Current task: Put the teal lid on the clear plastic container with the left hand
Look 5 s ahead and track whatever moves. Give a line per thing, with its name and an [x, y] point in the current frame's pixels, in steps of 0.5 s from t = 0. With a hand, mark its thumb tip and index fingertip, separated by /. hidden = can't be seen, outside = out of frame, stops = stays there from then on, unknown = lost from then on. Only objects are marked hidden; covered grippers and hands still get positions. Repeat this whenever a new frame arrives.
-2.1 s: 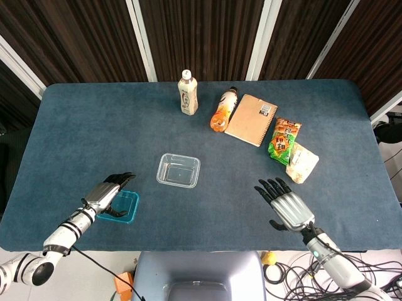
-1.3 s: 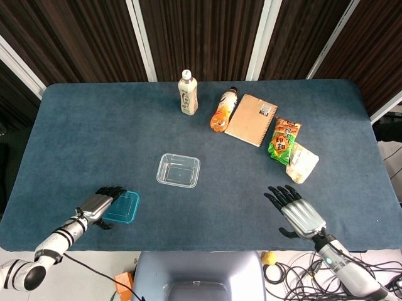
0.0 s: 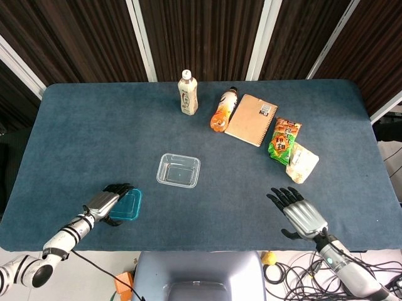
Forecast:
teal plastic lid: [122, 203] [122, 203] [122, 203] [122, 201] [116, 198] [122, 189] [149, 177] [177, 172] stops
left robot hand: [122, 222]/[134, 187] [124, 221]/[136, 187] [125, 221]/[136, 186] [125, 219]/[135, 184] [120, 216]/[128, 181] [127, 207]/[132, 170] [154, 196]/[160, 158] [180, 190]/[189, 155] [181, 189]/[190, 154] stops
right robot hand: [281, 230]/[266, 194] [282, 230]/[268, 195] [283, 230]/[268, 194] [284, 230]/[269, 195] [283, 231]/[268, 196] [284, 234]/[269, 199] [293, 237]/[278, 202] [303, 236]/[287, 201] [305, 235]/[289, 200] stops

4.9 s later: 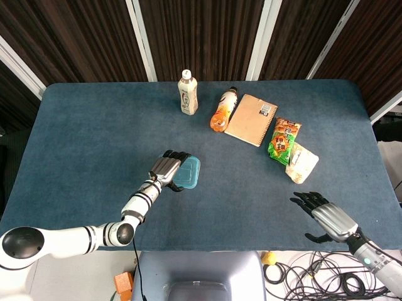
left robot hand: [183, 189]/[192, 155] [183, 188]/[191, 153] [183, 187]/[190, 153] [182, 188]/[190, 152] [181, 188]/[190, 151] [181, 187]/[192, 156] [183, 183]/[195, 161] [184, 181]/[196, 161] [183, 179]/[195, 158] [168, 174]/[179, 150] [162, 175]/[174, 151]

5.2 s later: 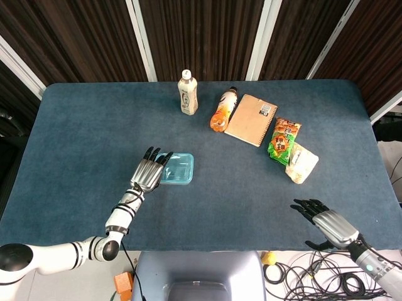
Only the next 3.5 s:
left robot hand: [161, 176]/[173, 152] [162, 178]/[174, 155] [159, 182]/[172, 159] [156, 192]/[170, 169] [158, 193]/[172, 171] [160, 195]/[173, 173] [160, 194]/[174, 170] [128, 207]/[137, 177]
right robot hand: [305, 242]/[290, 206] [304, 242]/[289, 206] [303, 244]/[287, 208] [300, 245]/[284, 210] [300, 245]/[284, 210] [301, 245]/[285, 209] [301, 244]/[286, 209] [315, 241]/[305, 204]

